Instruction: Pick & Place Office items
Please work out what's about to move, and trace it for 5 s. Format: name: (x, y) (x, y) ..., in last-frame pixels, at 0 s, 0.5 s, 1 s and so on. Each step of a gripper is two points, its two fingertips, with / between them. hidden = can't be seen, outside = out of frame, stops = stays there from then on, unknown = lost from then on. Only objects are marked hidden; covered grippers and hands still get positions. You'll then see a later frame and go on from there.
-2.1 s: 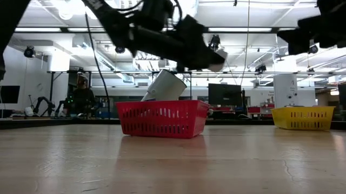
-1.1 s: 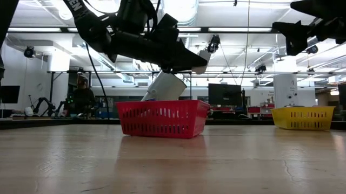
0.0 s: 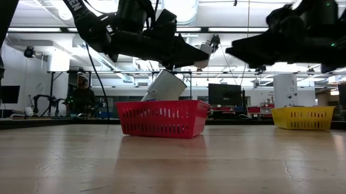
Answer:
small white block: (203, 56) (203, 56) (202, 58) (202, 58) (202, 58) (202, 58) (203, 57) (204, 58) (208, 65) (213, 72) (229, 72)
robot's left gripper: (205, 60)/(207, 57) (205, 60)/(207, 57) (204, 60)/(206, 57) (204, 60)/(206, 57) (204, 60)/(206, 57) (204, 59)/(206, 56) (204, 61)/(206, 58) (204, 66)/(205, 55) (189, 66)/(185, 53) (167, 48)/(157, 34) (165, 49)/(155, 37)
robot's right gripper: (233, 43)/(227, 50) (213, 48)/(208, 54) (202, 48)/(197, 55) (200, 49)/(196, 53) (201, 47)/(196, 52) (201, 47)/(196, 52) (201, 48)/(196, 52) (202, 47)/(197, 52) (201, 51)/(197, 55) (205, 66)/(206, 69) (220, 69)/(224, 71)

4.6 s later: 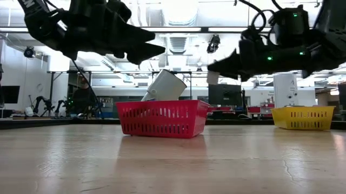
small white block: (214, 73) (231, 72) (249, 78) (257, 82) (274, 88) (293, 94) (307, 100) (307, 104) (306, 105) hidden hidden
robot's left gripper: (166, 49)/(155, 36) (165, 49)/(155, 37) (165, 53)/(154, 42) (163, 56)/(151, 46) (161, 59)/(149, 49) (162, 57)/(149, 47) (162, 55)/(149, 45) (162, 55)/(149, 44) (162, 55)/(149, 44) (162, 55)/(149, 44) (156, 42)/(144, 31)
robot's right gripper: (207, 68)/(209, 70) (222, 69)/(227, 71) (238, 76)/(247, 76) (248, 81)/(257, 80) (263, 87)/(272, 86) (283, 94)/(292, 93) (298, 101)/(307, 98) (296, 106)/(304, 104) (289, 104)/(301, 101) (285, 100)/(297, 96) (247, 70)/(254, 71)

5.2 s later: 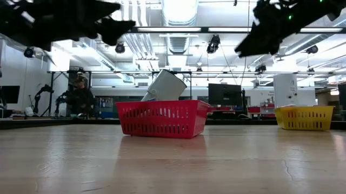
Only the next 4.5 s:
robot's left gripper: (141, 27)/(126, 13) (111, 19)/(92, 1) (102, 29)/(88, 14) (98, 33)/(90, 19) (94, 46)/(90, 34) (94, 49)/(91, 38) (94, 52)/(91, 40) (95, 49)/(88, 37) (95, 52)/(85, 40) (94, 56)/(83, 43)
robot's right gripper: (236, 53)/(240, 58) (248, 3)/(241, 16) (277, 5)/(265, 18) (295, 15)/(278, 26) (280, 29)/(270, 35) (265, 52)/(262, 55) (272, 50)/(264, 53) (290, 41)/(274, 45) (293, 39)/(276, 44) (293, 39)/(277, 44)

